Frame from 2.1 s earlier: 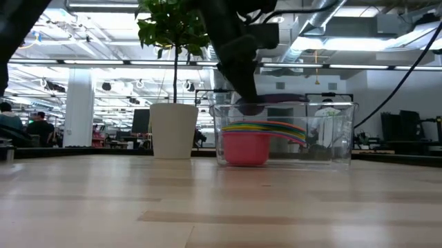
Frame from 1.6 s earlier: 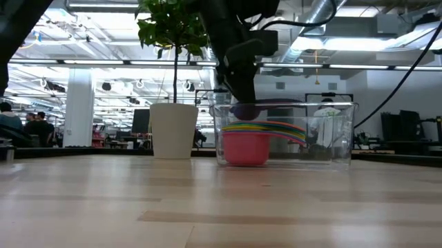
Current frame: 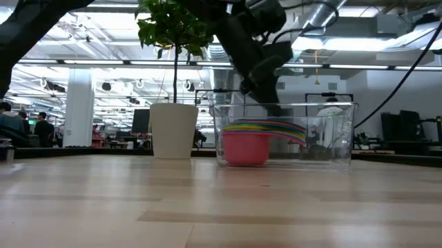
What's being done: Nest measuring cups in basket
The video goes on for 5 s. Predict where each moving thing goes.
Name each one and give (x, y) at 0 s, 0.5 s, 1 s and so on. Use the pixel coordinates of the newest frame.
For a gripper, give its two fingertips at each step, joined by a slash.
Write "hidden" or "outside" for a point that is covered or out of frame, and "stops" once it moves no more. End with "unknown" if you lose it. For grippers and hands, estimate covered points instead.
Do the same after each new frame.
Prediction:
clear plastic basket: (284, 135) (286, 135) (283, 135) (278, 134) stops
robot's left gripper: (282, 115)/(283, 115) (243, 123)/(243, 123) (228, 118)/(228, 118) (212, 114)/(212, 114) (272, 82)/(272, 82) (286, 79)/(286, 79) (286, 100)/(286, 100) (276, 127)/(276, 127) (279, 126)/(279, 126) (276, 126)/(276, 126) (283, 126)/(283, 126)

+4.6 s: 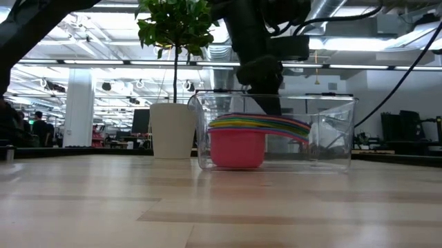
robot's left gripper: (279, 125)/(279, 125) (282, 131)/(282, 131) (291, 123)/(291, 123) (242, 75)/(242, 75) outside outside outside (65, 21)/(65, 21) (92, 38)/(92, 38) (107, 49)/(107, 49) (115, 57)/(115, 57)
robot's right gripper: outside outside outside outside outside outside outside outside outside/(425, 4) outside/(436, 0) (413, 12)/(394, 23)

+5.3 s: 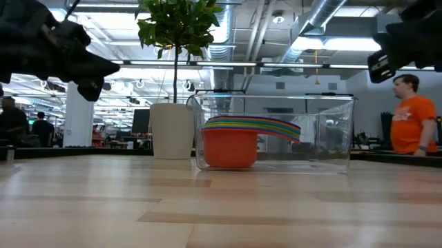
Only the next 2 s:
robot's left gripper: (118, 69)/(118, 69) (126, 90)/(126, 90) stops
robot's right gripper: (389, 27)/(375, 36) (384, 37)/(371, 47) stops

